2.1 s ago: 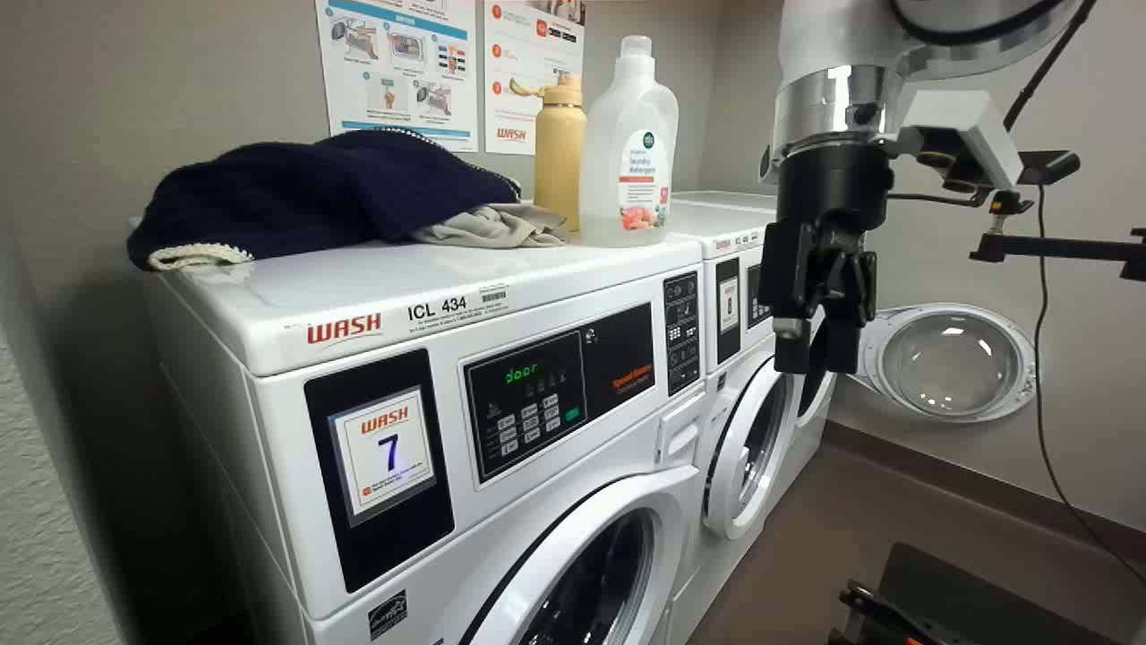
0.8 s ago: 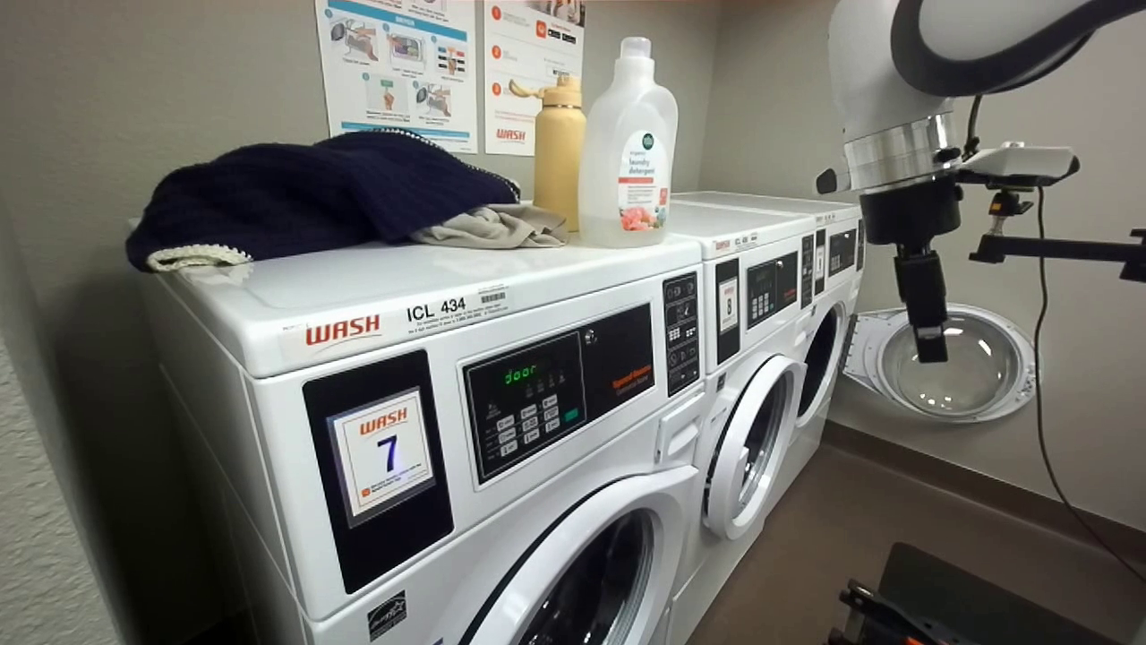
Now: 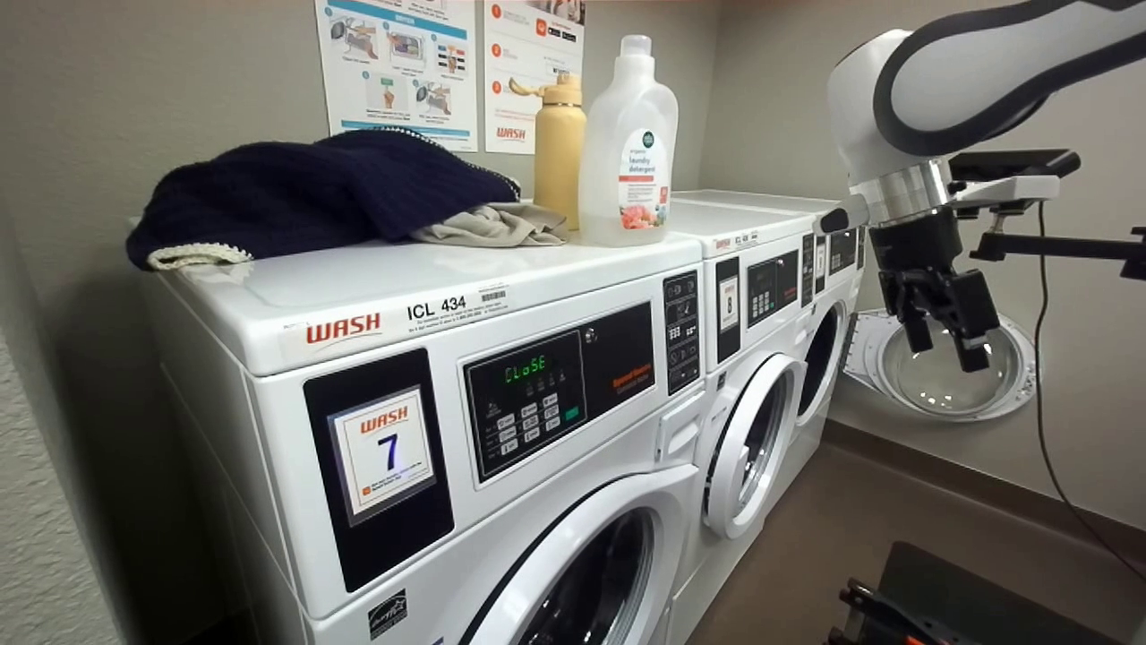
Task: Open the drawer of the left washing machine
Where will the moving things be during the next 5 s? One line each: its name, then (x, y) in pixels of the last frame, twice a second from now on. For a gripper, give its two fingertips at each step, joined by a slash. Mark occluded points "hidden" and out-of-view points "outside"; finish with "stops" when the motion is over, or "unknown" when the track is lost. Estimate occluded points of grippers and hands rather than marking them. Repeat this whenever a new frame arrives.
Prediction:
gripper: (919, 351)/(969, 368) (907, 345)/(958, 365) (826, 352)/(879, 375) (761, 358)/(811, 383) (745, 353)/(793, 385) (750, 357)/(798, 391) (725, 379)/(774, 412) (711, 381)/(759, 411) (697, 383)/(745, 411) (700, 394)/(749, 421) (697, 387)/(744, 413)

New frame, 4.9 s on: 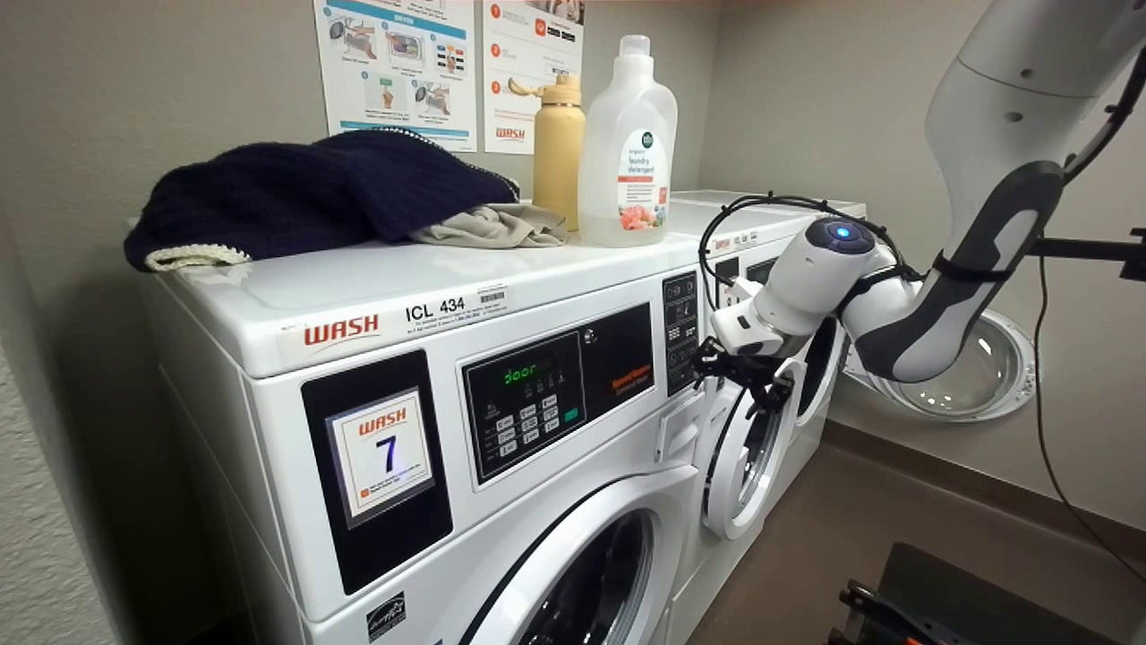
white detergent drawer: (679, 432) (679, 432) (680, 432) (684, 432) (687, 432) (691, 432) (693, 433) (697, 434) (705, 437) stops
gripper: (697, 387)/(744, 413) (698, 392)/(745, 417) (691, 398)/(736, 423) (691, 400)/(735, 425) (691, 401)/(735, 428) (699, 428)/(744, 457) (700, 428)/(745, 458) (702, 437)/(750, 467) (716, 452)/(770, 482) (732, 433)/(787, 461) (721, 374)/(771, 399)

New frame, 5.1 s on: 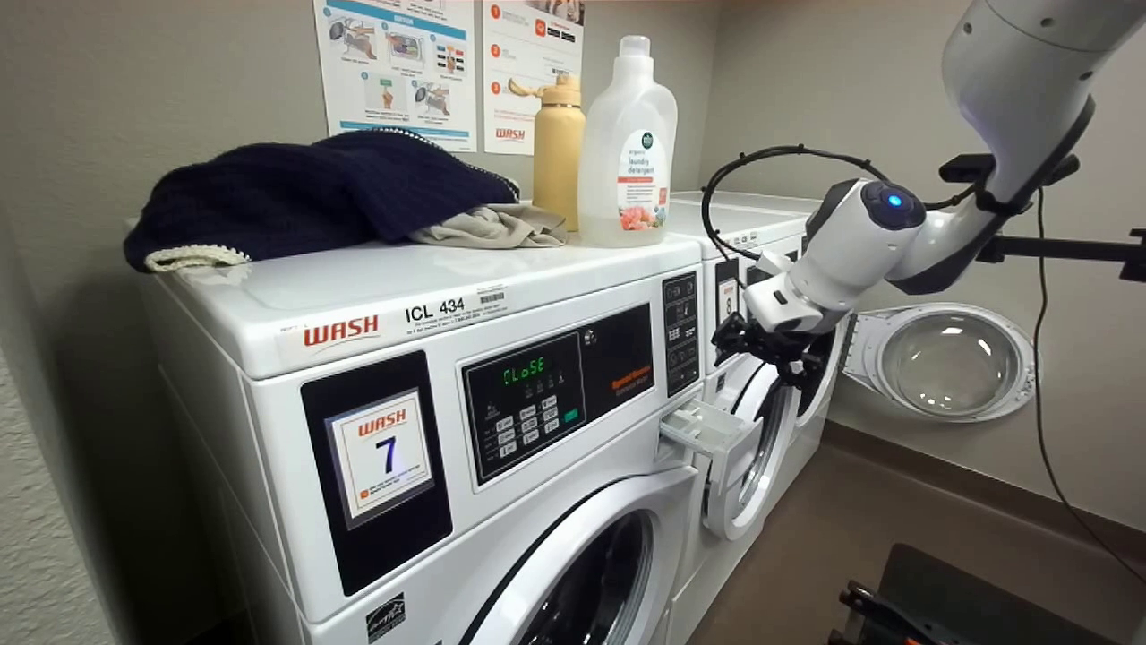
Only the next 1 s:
gripper: (718, 367)/(768, 392) (711, 354)/(762, 377) (697, 338)/(747, 359)

